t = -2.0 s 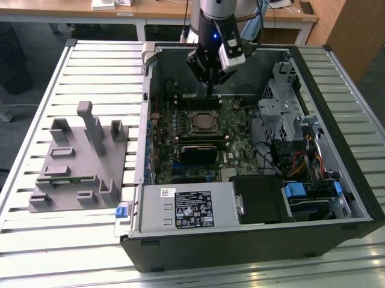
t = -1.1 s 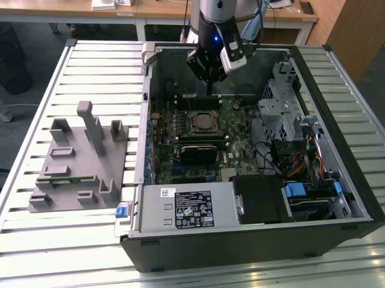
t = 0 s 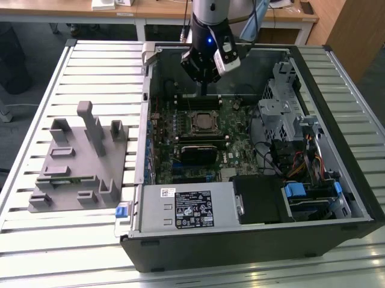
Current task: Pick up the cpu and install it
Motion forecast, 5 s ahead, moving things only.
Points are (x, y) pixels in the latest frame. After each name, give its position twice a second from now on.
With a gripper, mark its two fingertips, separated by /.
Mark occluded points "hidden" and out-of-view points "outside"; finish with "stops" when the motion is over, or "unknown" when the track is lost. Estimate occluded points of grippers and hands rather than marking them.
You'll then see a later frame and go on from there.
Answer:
black robot gripper: (205, 95)/(202, 95) (200, 97)/(197, 97) (196, 98)/(193, 98) (192, 99)/(190, 99) (188, 100)/(186, 100) (185, 101)/(182, 101) (184, 100)/(182, 100) (184, 99)/(181, 99) (185, 98)/(182, 98) (187, 97)/(185, 97) (191, 96)/(189, 96)

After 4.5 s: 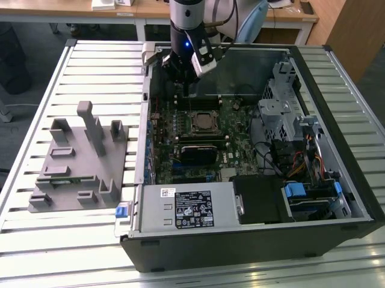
metal CPU socket lever: (190, 104) (193, 104) (197, 105) (200, 105) stops
black robot gripper: (187, 97)/(185, 97) (191, 96)/(189, 96) (195, 96)/(192, 96) (199, 96)/(196, 96) (201, 97)/(198, 97) (202, 98)/(199, 98) (202, 99)/(200, 99) (203, 100)/(201, 100) stops

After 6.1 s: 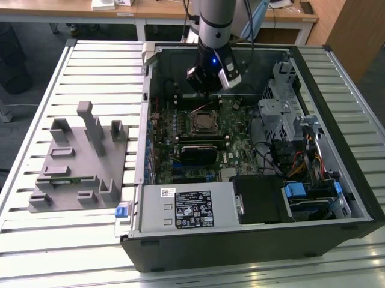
black robot gripper: (207, 104)/(205, 104) (208, 105)/(205, 105) (208, 107)/(206, 107) (209, 108)/(206, 108) (209, 109)/(206, 109) (209, 111)/(207, 111) stops

